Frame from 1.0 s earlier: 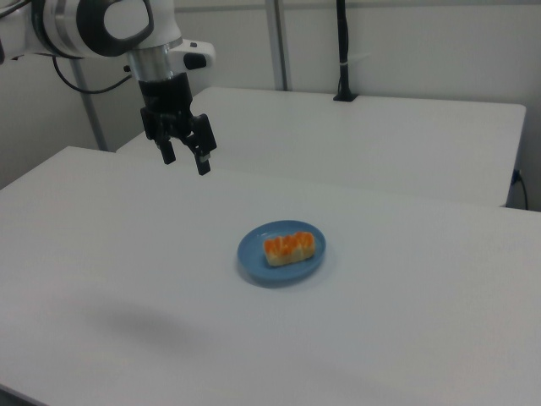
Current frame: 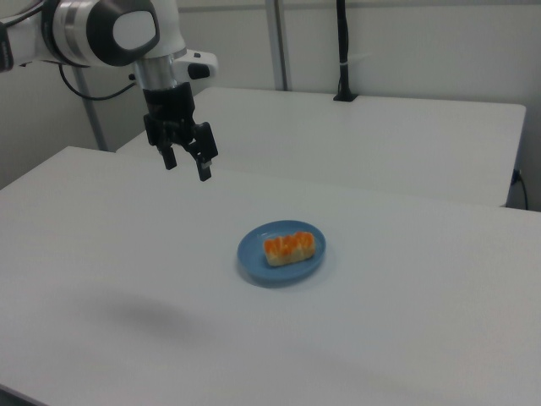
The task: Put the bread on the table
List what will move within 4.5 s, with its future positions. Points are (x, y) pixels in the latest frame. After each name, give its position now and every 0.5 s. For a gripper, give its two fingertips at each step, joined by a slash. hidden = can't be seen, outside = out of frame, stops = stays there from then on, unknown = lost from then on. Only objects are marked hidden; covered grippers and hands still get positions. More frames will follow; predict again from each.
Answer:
orange-topped bread roll: (289, 249) (289, 249) (289, 248) (290, 248) (290, 248) (309, 246) (328, 243) (355, 266) (372, 283) (372, 282)
gripper: (206, 178)/(175, 168) (267, 199)/(242, 184) (295, 240)/(276, 223) (297, 252)/(282, 236) (294, 247)/(287, 239) (291, 237)/(287, 233) (319, 235)/(313, 231) (365, 264)/(356, 261) (386, 274)/(363, 269) (339, 212)/(305, 199)

